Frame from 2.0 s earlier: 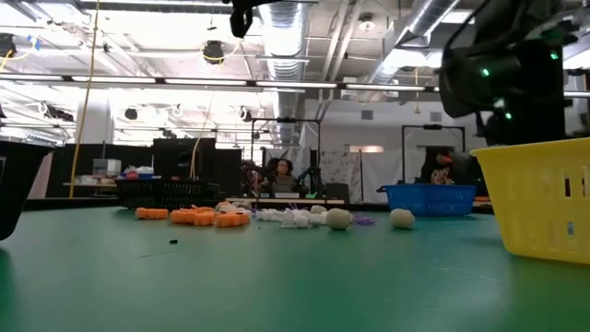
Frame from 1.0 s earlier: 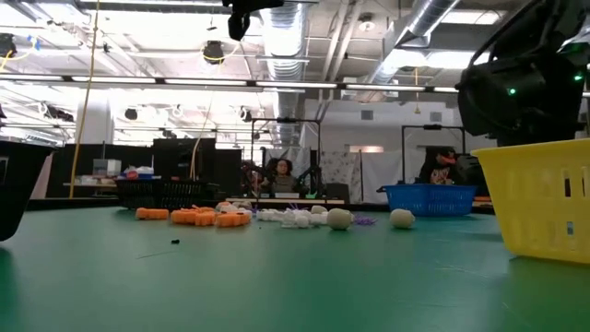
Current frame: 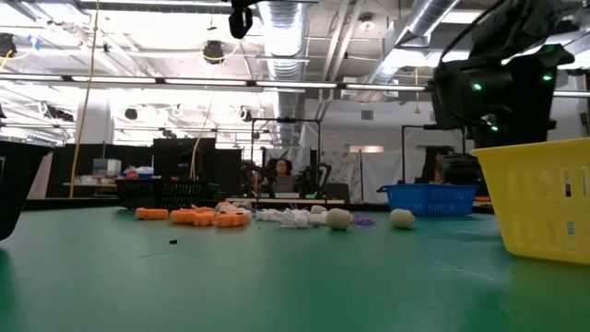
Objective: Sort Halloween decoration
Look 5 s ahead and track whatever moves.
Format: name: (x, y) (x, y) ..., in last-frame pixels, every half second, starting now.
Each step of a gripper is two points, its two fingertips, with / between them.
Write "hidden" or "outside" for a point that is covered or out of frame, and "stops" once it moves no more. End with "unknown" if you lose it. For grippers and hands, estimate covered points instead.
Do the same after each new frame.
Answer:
robot's left gripper: outside outside outside outside outside outside outside outside outside (173, 22)/(173, 22) (183, 76)/(183, 76)
robot's right gripper: (502, 223)/(503, 223) (388, 180)/(388, 181) (285, 150)/(285, 150) (195, 139)/(196, 139) (175, 157)/(180, 161) (183, 162)/(195, 169) (183, 164)/(195, 169) (191, 170)/(203, 174) (168, 154)/(177, 155) (166, 140)/(177, 143) (165, 138)/(175, 142)

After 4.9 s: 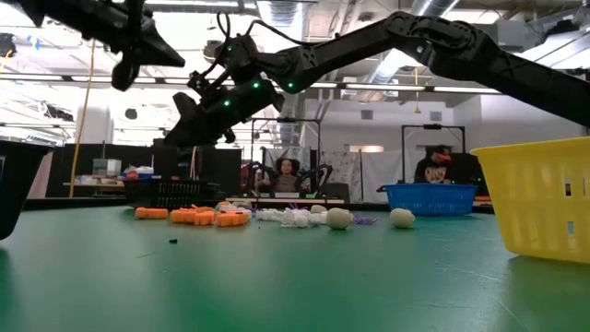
robot's left gripper: (184, 63)/(184, 63) (168, 87)/(168, 87) (170, 106)/(170, 106) (177, 121)/(177, 121) (171, 140)/(171, 140) (183, 124)/(183, 124) (177, 123)/(177, 123) (175, 104)/(175, 104) stops
robot's right gripper: (165, 138)/(175, 142) (162, 138)/(179, 144) (158, 132)/(176, 139) (155, 129)/(173, 136) (154, 128)/(172, 135) (155, 130)/(174, 137) (164, 145)/(182, 150) (180, 166)/(192, 175) (169, 193)/(183, 191) (178, 212)/(193, 206) (183, 210)/(189, 208)

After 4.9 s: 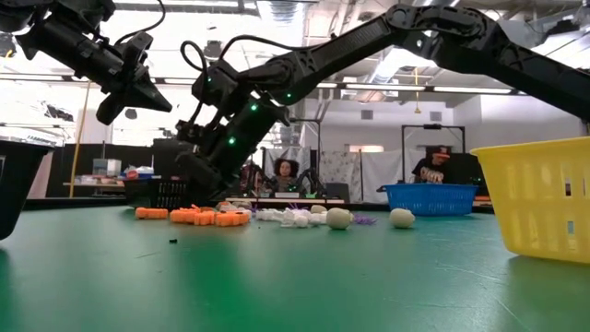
robot's left gripper: (171, 107)/(171, 107) (170, 109)/(170, 109) (170, 109)/(170, 109) (171, 109)/(171, 109) (171, 108)/(171, 108) (167, 96)/(167, 96) (165, 87)/(165, 87) (164, 89)/(164, 89) (157, 86)/(158, 72) (121, 74)/(122, 58) (117, 73)/(119, 57)
robot's right gripper: (182, 211)/(190, 208) (183, 209)/(183, 208) (166, 139)/(167, 139) (172, 127)/(174, 128) (186, 138)/(194, 139) (273, 115)/(275, 120) (355, 92)/(356, 98) (361, 132)/(363, 136) (357, 195)/(367, 197) (358, 226)/(368, 222) (365, 230)/(371, 229)

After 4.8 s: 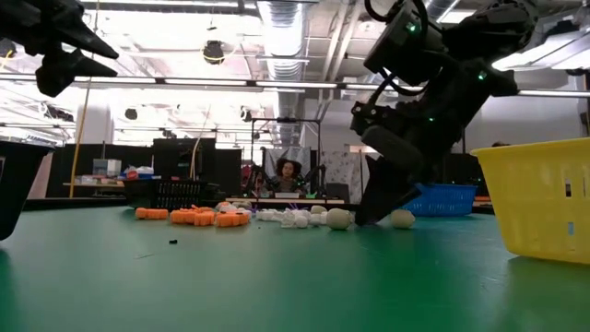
purple toy spider: (364, 221) hidden hidden hidden (322, 211) (319, 211) stops
robot's left gripper: (117, 73)/(118, 57) (117, 73)/(119, 57) (117, 74)/(119, 58) (113, 81)/(116, 65) (113, 81)/(116, 66) (114, 83)/(117, 68) stops
robot's right gripper: (364, 230)/(373, 228) (361, 227)/(366, 227) (354, 220)/(358, 221) (336, 201)/(336, 201) (297, 152)/(298, 152) (315, 165)/(315, 167) (327, 219)/(323, 210) (321, 213)/(320, 207) (321, 211)/(320, 210) (307, 189)/(307, 189) (292, 172)/(294, 172)

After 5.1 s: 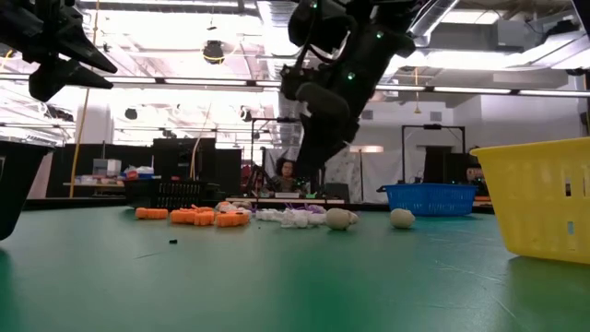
purple toy spider: (315, 209) (315, 210) (315, 210) (313, 209) (287, 209) stops
black toy spider: hidden hidden hidden (313, 208) (265, 160) (230, 120) (183, 113) (164, 152) hidden hidden hidden
robot's right gripper: (295, 175)/(300, 176) (300, 223)/(312, 220) (310, 217)/(313, 216) (308, 207)/(309, 207) (259, 156)/(259, 156) (221, 112)/(221, 112) (181, 106)/(181, 106) (161, 141)/(165, 143) (172, 132)/(184, 140) (287, 135)/(289, 140) (349, 161)/(350, 166)

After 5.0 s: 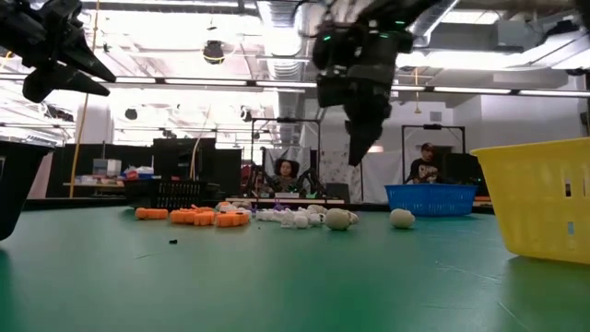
black toy spider: hidden hidden hidden hidden hidden hidden hidden hidden hidden (289, 141) (215, 125)
robot's right gripper: (349, 161)/(350, 166) (350, 199)/(352, 198) (352, 236)/(353, 230) (350, 232)/(352, 230) (352, 229)/(352, 229) (329, 177)/(329, 178) (334, 207)/(343, 207) (339, 225)/(344, 223) (343, 212)/(343, 212) (276, 128)/(276, 129) (207, 116)/(207, 116)

